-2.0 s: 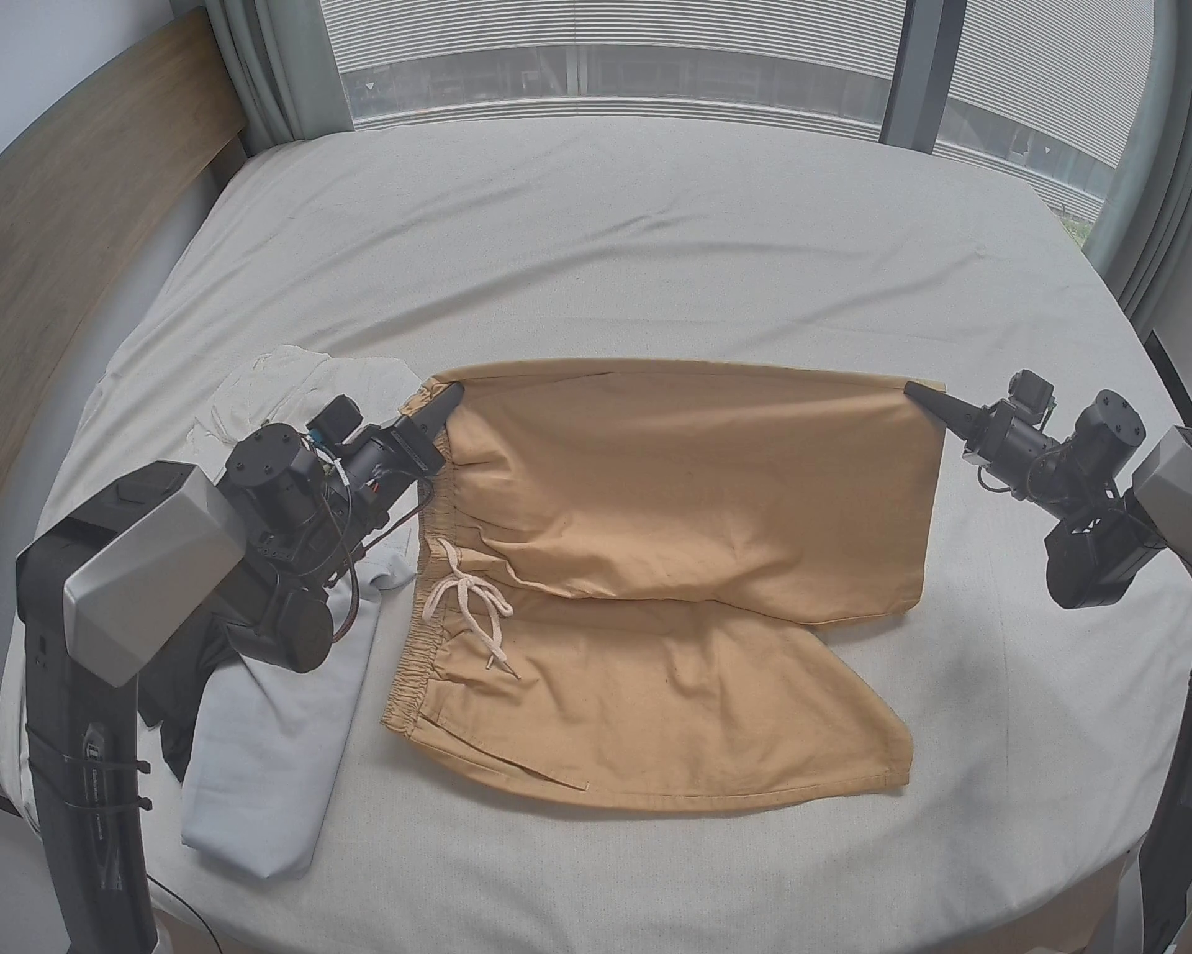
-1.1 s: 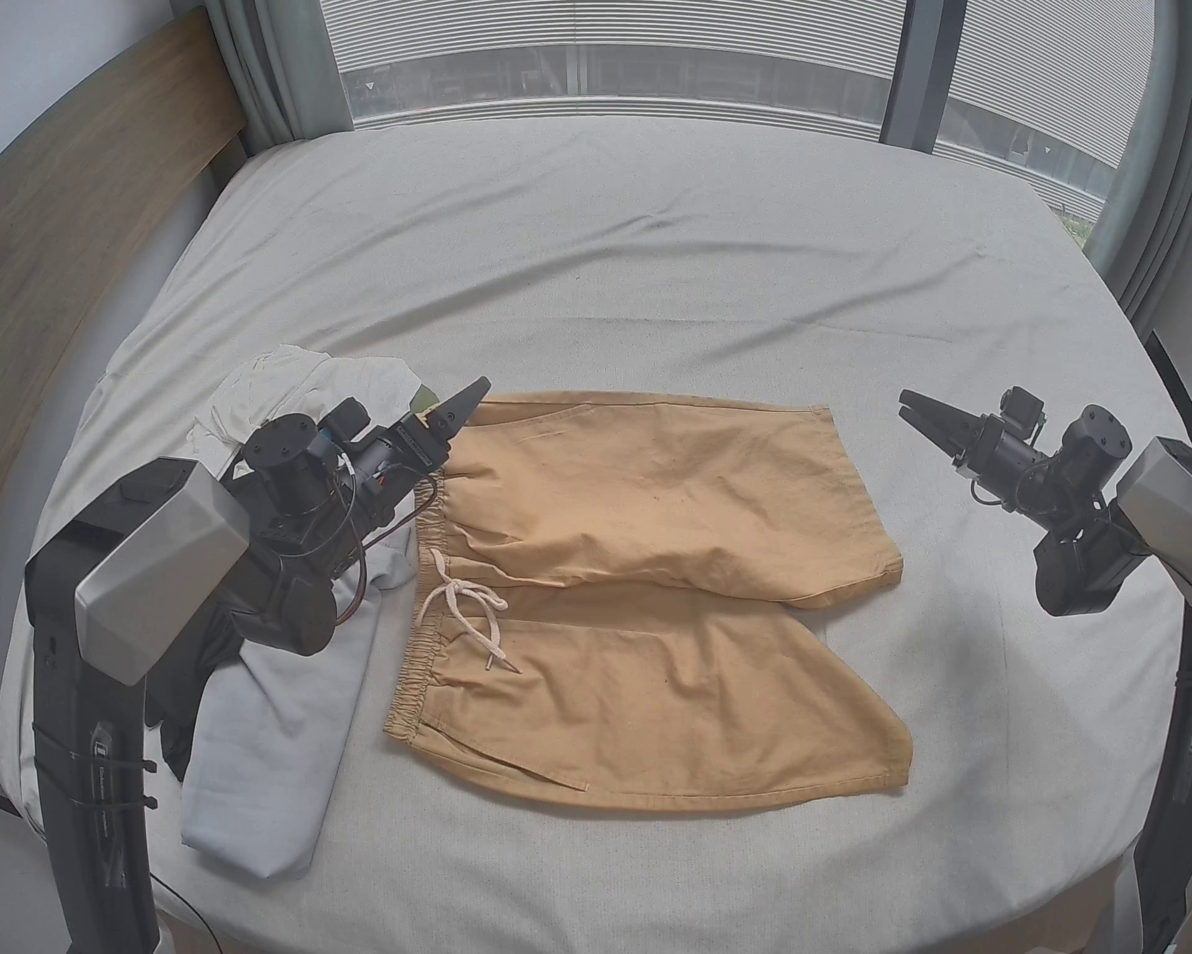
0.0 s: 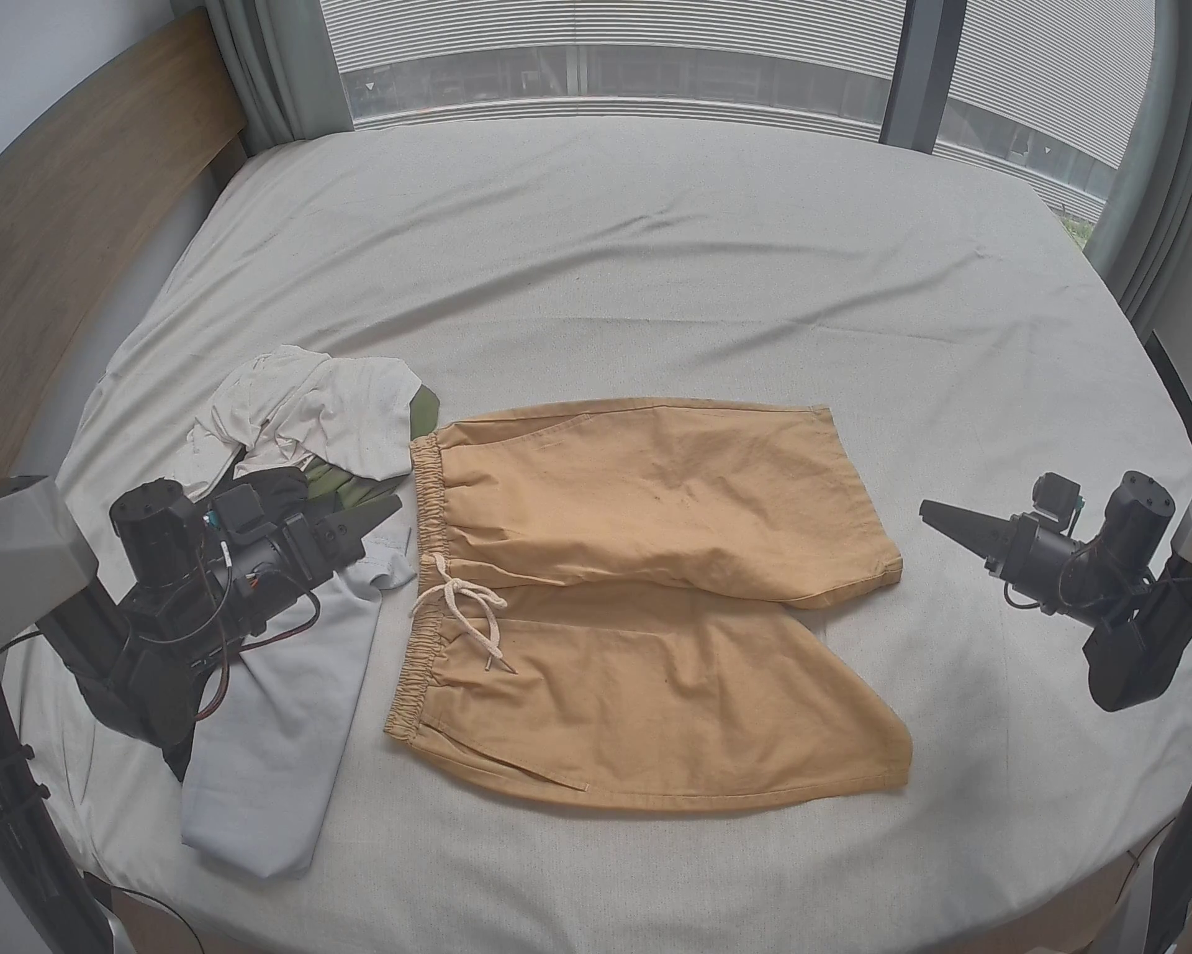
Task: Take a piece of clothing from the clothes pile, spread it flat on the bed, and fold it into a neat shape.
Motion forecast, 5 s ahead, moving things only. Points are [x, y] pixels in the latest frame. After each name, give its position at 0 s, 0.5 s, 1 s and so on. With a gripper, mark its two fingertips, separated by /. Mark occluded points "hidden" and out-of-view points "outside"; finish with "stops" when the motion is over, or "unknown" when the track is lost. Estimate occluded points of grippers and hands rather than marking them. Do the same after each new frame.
robot's left gripper: [352, 527]/[393, 504] [372, 543]/[414, 540] [380, 553]/[422, 550] [381, 556]/[423, 554] [383, 559]/[425, 556] [386, 560]/[428, 558] [386, 561]/[428, 559] [387, 565]/[429, 563] [386, 564]/[428, 562] [388, 566]/[431, 564] [392, 571]/[434, 570]
robot's right gripper: [924, 510]/[928, 518] [894, 591]/[903, 587] [876, 661]/[893, 649] [859, 684]/[877, 671] [843, 696]/[861, 684] [835, 708]/[836, 707] [797, 751]/[797, 750] [761, 780]/[762, 778] [729, 794]/[731, 792] [712, 820]/[737, 774] [732, 788]/[758, 744]

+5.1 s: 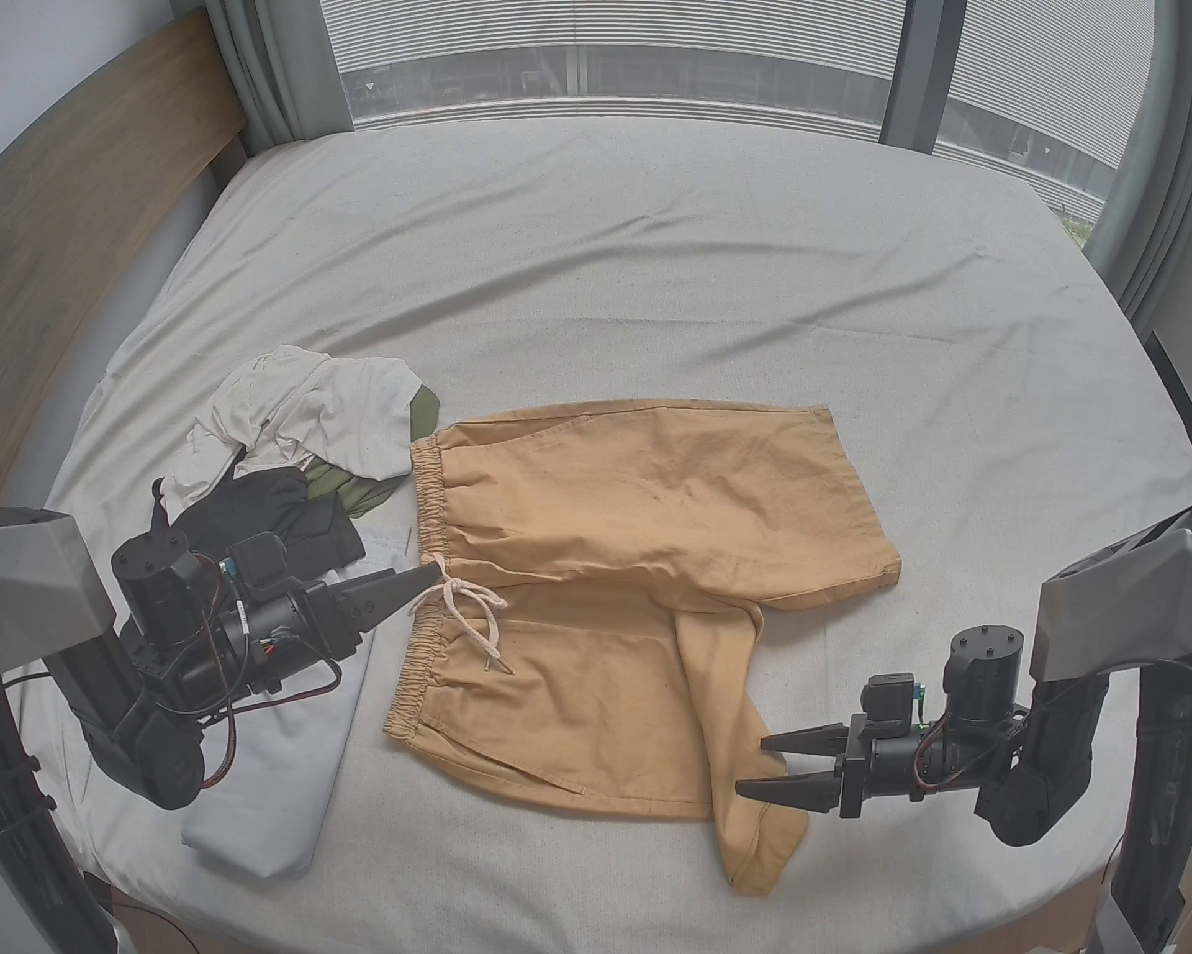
tan drawstring shorts: [624, 606] [624, 606] [624, 606] [624, 606] [625, 606] [627, 606] [628, 606] [628, 606] [630, 606] [640, 606] [650, 604]
robot's right gripper: [741, 781]/[767, 737] [765, 786]/[794, 749] [744, 811]/[772, 774] [738, 795]/[764, 759] [743, 768]/[769, 731] [744, 745]/[777, 717] [754, 726]/[786, 711] [761, 705]/[790, 694] [787, 684]/[788, 683] [832, 641]/[833, 641] [868, 605]/[870, 605]

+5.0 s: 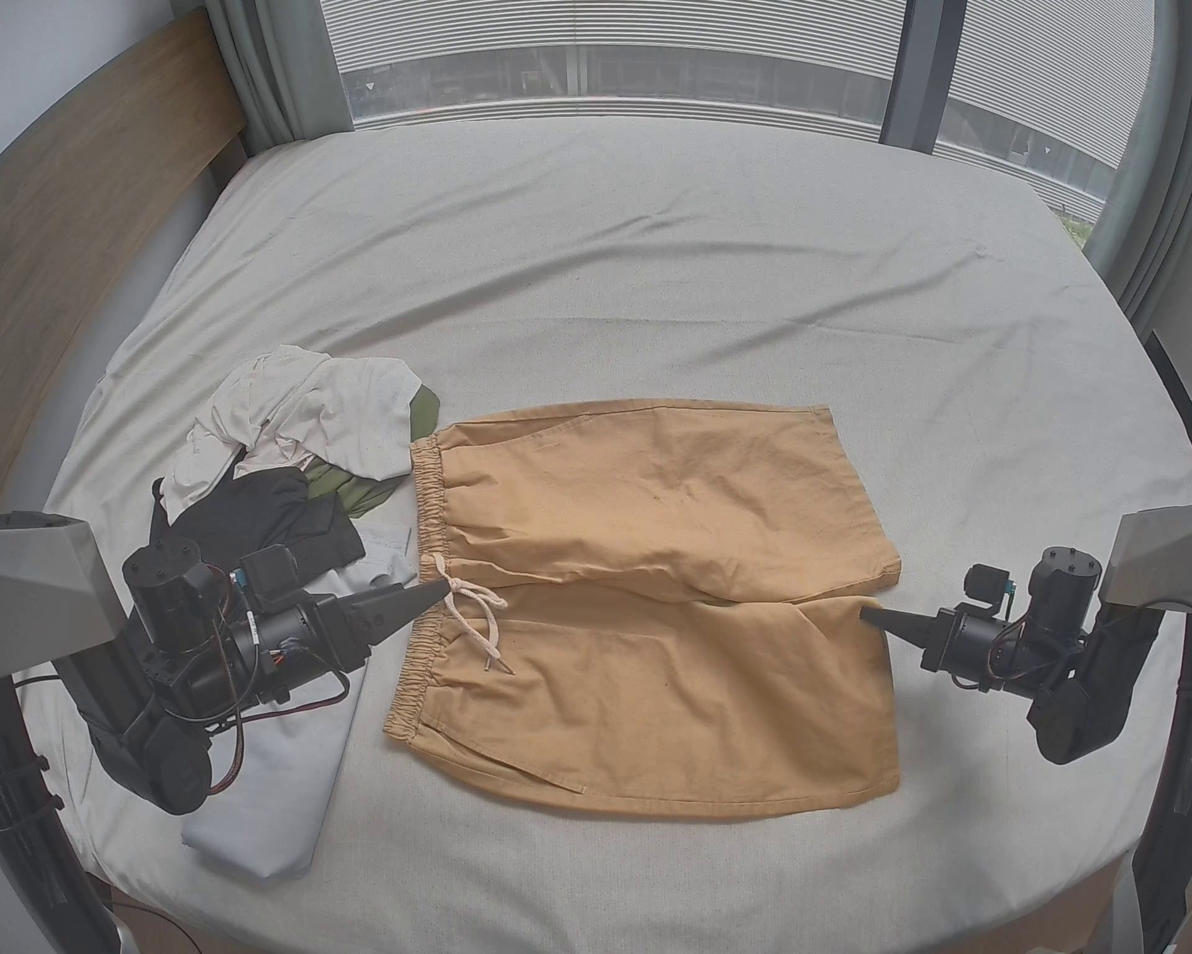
robot's left gripper: [400, 587]/[444, 586] [400, 587]/[443, 586] [398, 588]/[442, 587] [398, 592]/[442, 591] [391, 630]/[436, 630] [371, 674]/[420, 682] [374, 710]/[426, 714] [385, 723]/[438, 724] [395, 725]/[447, 726] [418, 725]/[422, 725] [419, 727]/[423, 727]
robot's right gripper: [868, 605]/[870, 605] [894, 595]/[896, 596] [909, 591]/[910, 592] [911, 593]/[912, 593] [917, 566]/[942, 574] [939, 597]/[970, 595] [931, 623]/[964, 615] [932, 622]/[966, 614] [934, 621]/[968, 613] [931, 642]/[964, 635] [904, 733]/[943, 711]

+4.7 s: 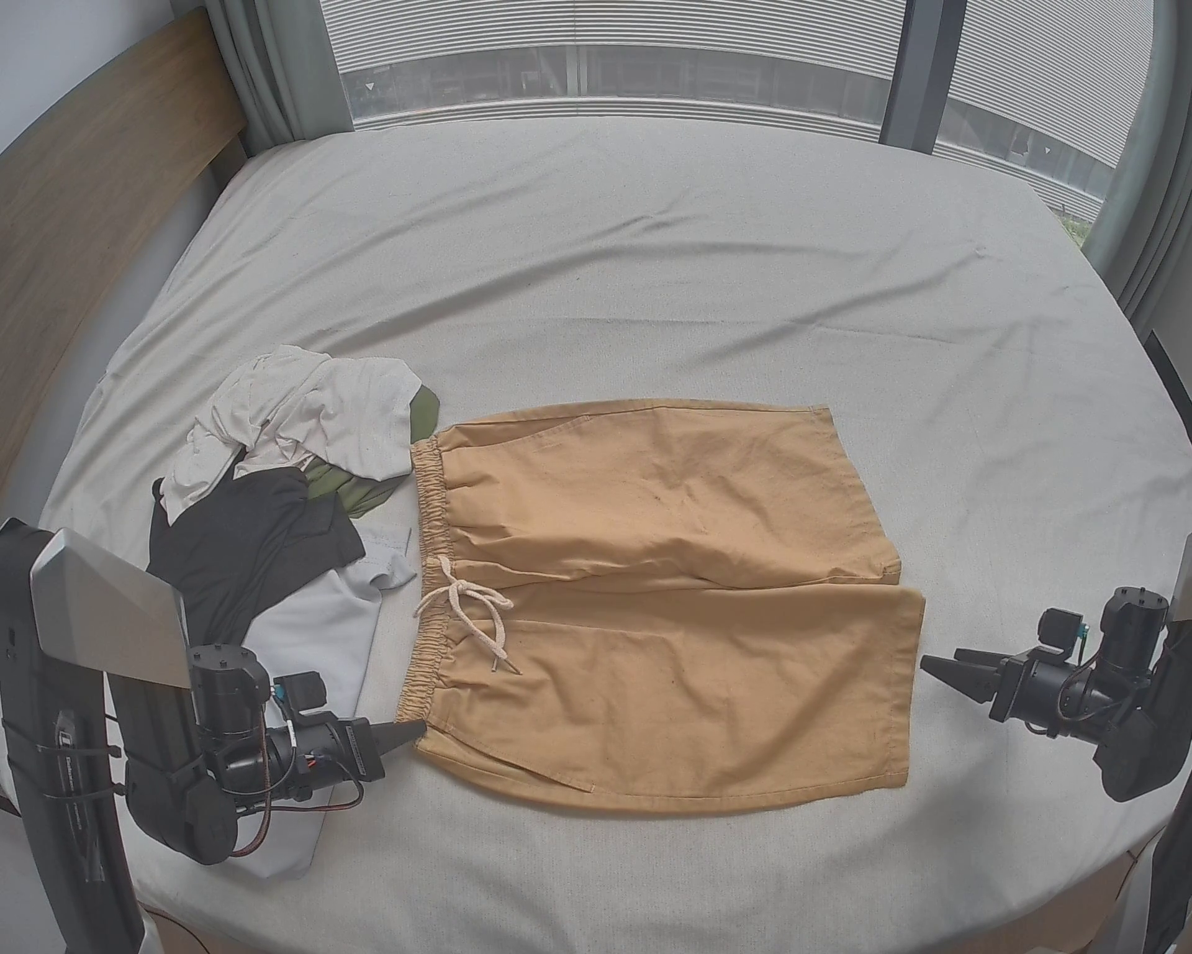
tan drawstring shorts: [658, 604] [658, 604] [658, 604] [658, 604] [658, 604] [657, 611] [654, 620] [654, 633] stops
robot's left gripper: [418, 725]/[422, 725] [419, 727]/[423, 727] [419, 726]/[423, 726] [419, 726]/[424, 726] [420, 727]/[425, 727] [419, 750]/[423, 750] [396, 747]/[400, 747] [399, 773]/[403, 773] [395, 784]/[399, 785] [402, 798]/[405, 798] [403, 826]/[407, 826]
robot's right gripper: [924, 664]/[957, 655] [893, 760]/[932, 737] [868, 795]/[906, 771] [859, 793]/[896, 773] [876, 776]/[878, 775] [884, 781]/[886, 780] [888, 804]/[890, 803] [891, 824]/[893, 823] [896, 842]/[898, 841] [894, 859]/[896, 858] [894, 864]/[896, 863]

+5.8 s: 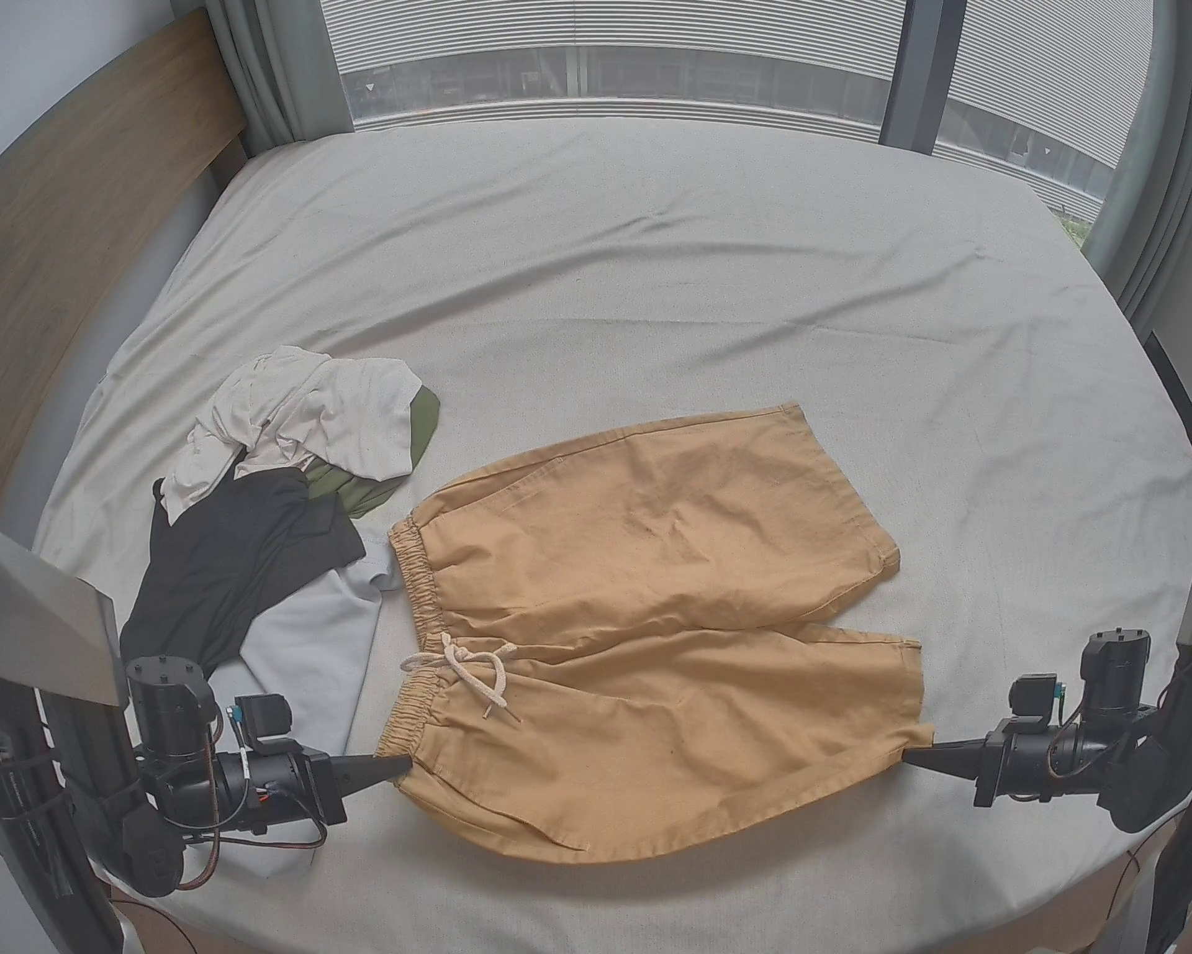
tan drawstring shorts: [650, 632] [650, 603] [655, 578] [666, 560] [670, 549] [668, 541] [667, 533] [664, 530] stops
robot's left gripper: [404, 754]/[408, 755] [408, 702]/[412, 703] [407, 659]/[411, 659] [404, 620]/[407, 618] [392, 583]/[396, 582] [387, 576]/[391, 574] [379, 560]/[383, 557] [378, 560]/[382, 557] [381, 549]/[385, 545] [391, 538]/[394, 535] [393, 541]/[397, 537]
robot's right gripper: [907, 747]/[909, 745] [916, 666]/[917, 665] [928, 580]/[929, 580] [924, 514]/[925, 514] [914, 453]/[915, 454] [892, 408]/[893, 409] [879, 376]/[881, 377] [860, 373]/[862, 374] [845, 370]/[847, 371] [843, 374]/[845, 375] [839, 379]/[841, 380]

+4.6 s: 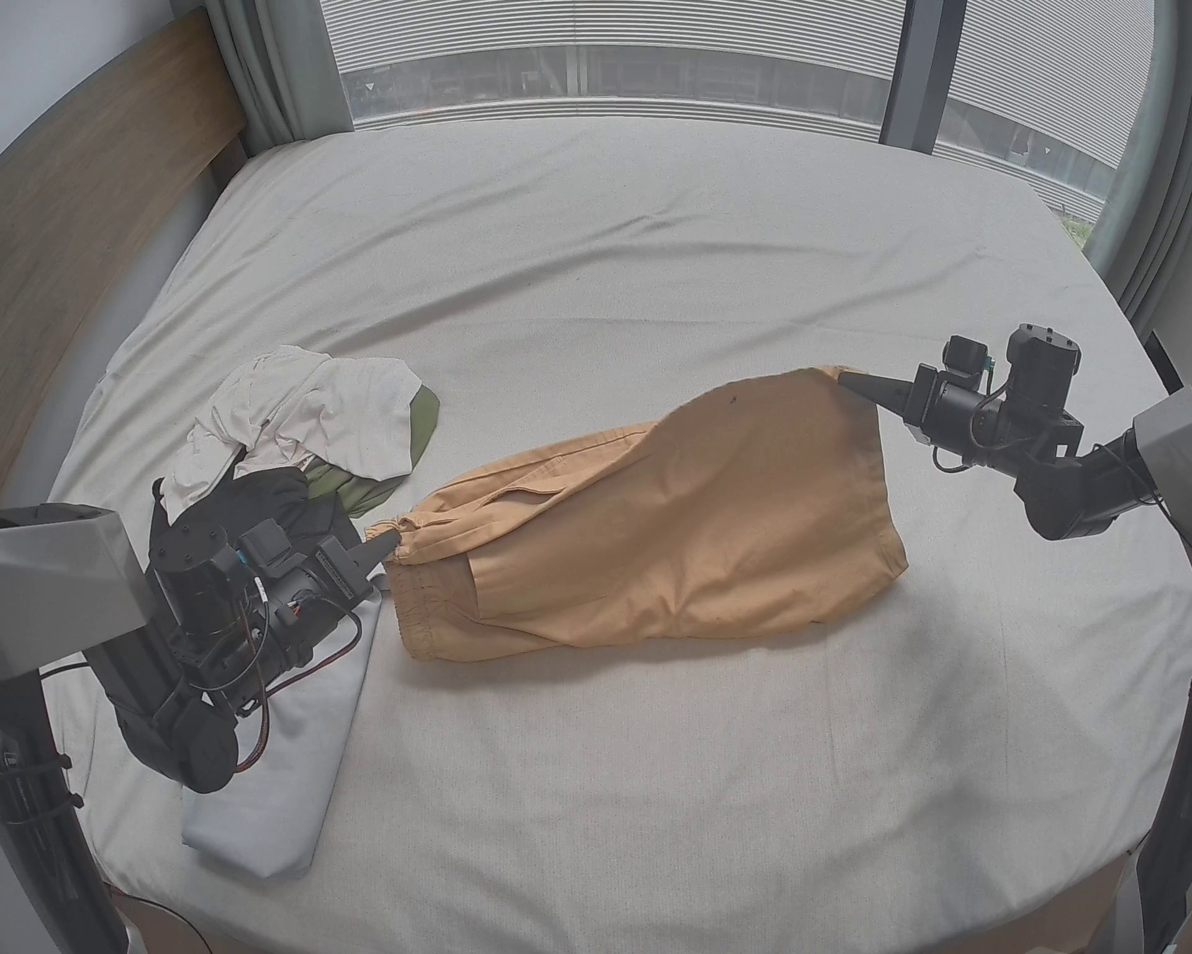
tan drawstring shorts: [659, 524] [658, 525] [652, 532] [645, 539] stops
robot's left gripper: [392, 538]/[396, 535] [392, 540]/[396, 536] [359, 537]/[402, 492] [355, 533]/[395, 486] [380, 570]/[431, 543] [375, 590]/[443, 595] [369, 594]/[441, 608] stops
robot's right gripper: [843, 375]/[844, 376] [839, 379]/[840, 381] [822, 359]/[852, 381] [831, 398]/[862, 421] [863, 519]/[903, 537] [868, 538]/[909, 553] [852, 571]/[895, 587] [844, 578]/[885, 599] [834, 568]/[870, 595] [818, 553]/[847, 581] [798, 547]/[825, 577]

